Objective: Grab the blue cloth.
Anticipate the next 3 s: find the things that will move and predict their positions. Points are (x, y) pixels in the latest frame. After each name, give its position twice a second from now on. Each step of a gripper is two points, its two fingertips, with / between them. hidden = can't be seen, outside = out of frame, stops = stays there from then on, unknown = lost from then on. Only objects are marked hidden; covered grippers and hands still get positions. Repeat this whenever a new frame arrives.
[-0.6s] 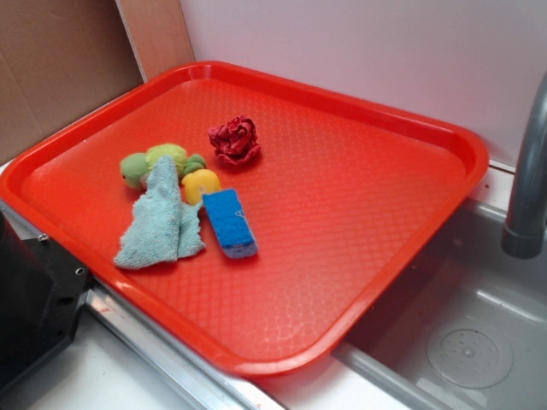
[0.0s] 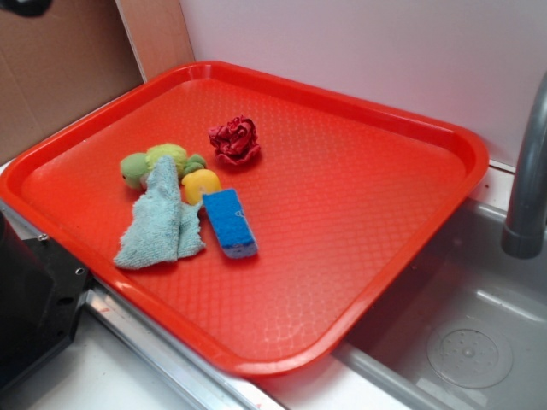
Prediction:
light blue cloth: (161, 222) (161, 222) (161, 222) (161, 222) (165, 222) (150, 222) (118, 166)
green plush turtle: (161, 167) (161, 167) (161, 167) (163, 167) (172, 162) stops
robot's right gripper: outside/(36, 7) (51, 69)/(102, 85) (101, 148)/(150, 166) (137, 211)/(181, 231) (167, 215)/(197, 228) (156, 222)/(171, 228) (127, 150)/(143, 155)

